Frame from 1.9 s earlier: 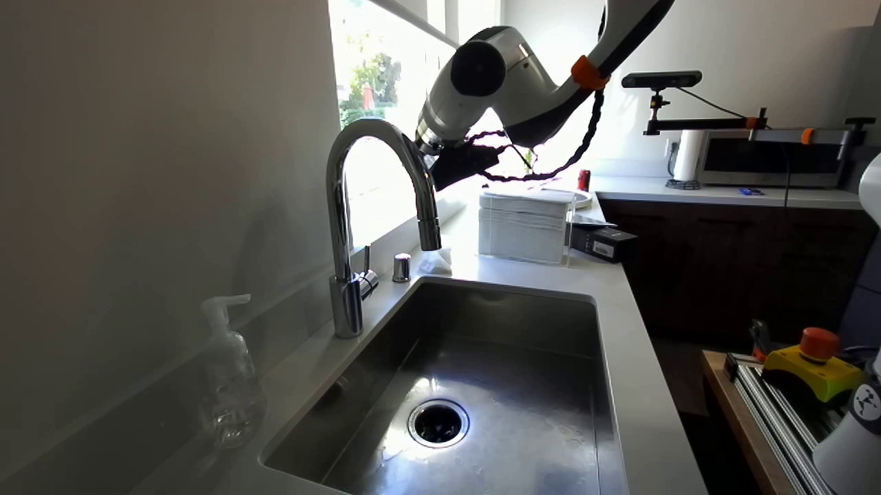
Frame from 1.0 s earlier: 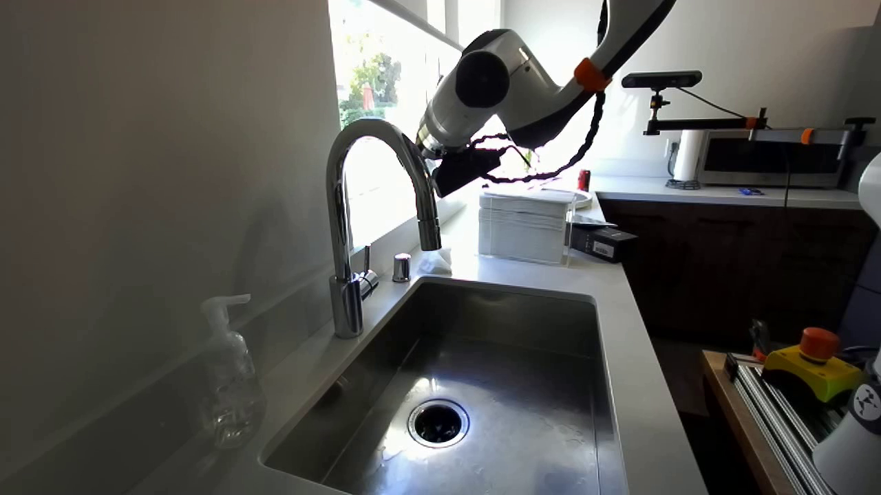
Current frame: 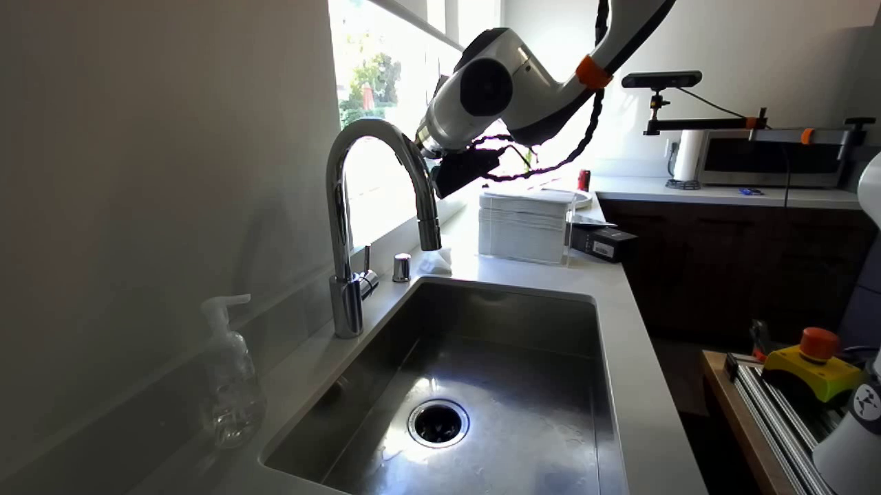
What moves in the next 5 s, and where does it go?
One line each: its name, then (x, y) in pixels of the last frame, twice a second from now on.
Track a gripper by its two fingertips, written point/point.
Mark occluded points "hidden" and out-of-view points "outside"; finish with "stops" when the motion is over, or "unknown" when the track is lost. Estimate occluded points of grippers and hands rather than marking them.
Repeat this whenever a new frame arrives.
clear dish soap bottle: (407, 180) (405, 179) (402, 180) (405, 186) (406, 194) (403, 203) (404, 211) (407, 216) (407, 221) (411, 228) (407, 232)
gripper: (423, 151)/(405, 160) (421, 150)/(403, 159) (420, 159)/(401, 168) (426, 172)/(407, 179) (425, 184)/(406, 188) (417, 197)/(398, 200) (417, 200)/(397, 201) (421, 202)/(400, 201) (424, 204)/(403, 203) (428, 213)/(406, 211) (422, 216)/(400, 212)

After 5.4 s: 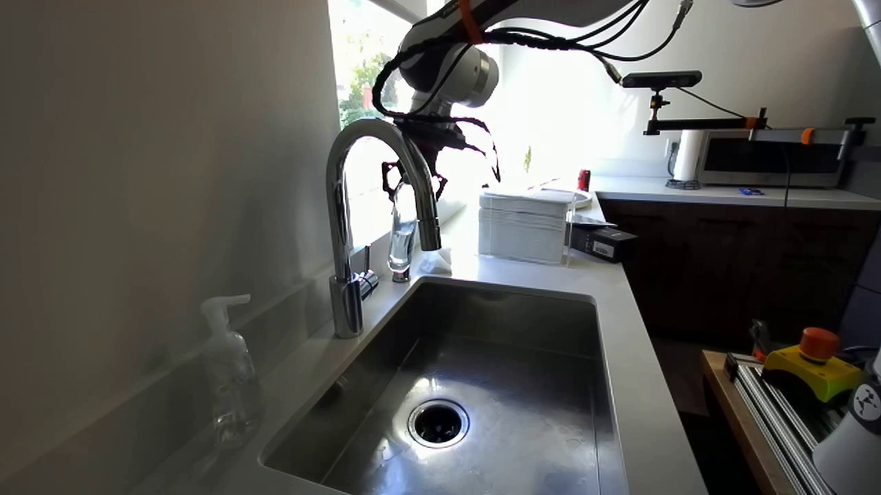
clear dish soap bottle: (403, 235) (395, 237) (388, 239) (389, 243) (387, 248) (384, 253) (384, 255) stops
gripper: (418, 220)/(396, 215) (408, 227)/(387, 222) (404, 232)/(383, 226) (405, 236)/(385, 230) (401, 243)/(382, 236) (398, 247)/(380, 240) (397, 248)/(379, 242) (397, 250)/(377, 242) (400, 241)/(368, 228) (400, 238)/(368, 225) (399, 232)/(368, 219)

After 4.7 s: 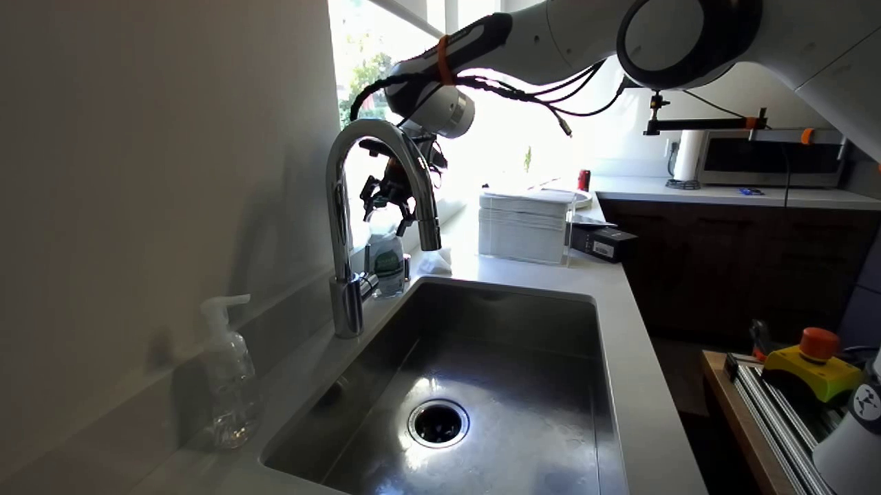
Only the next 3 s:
gripper: (400, 236)/(368, 224) (400, 225)/(369, 212) (410, 219)/(377, 207) (426, 202)/(388, 193) (435, 187)/(396, 179) stops

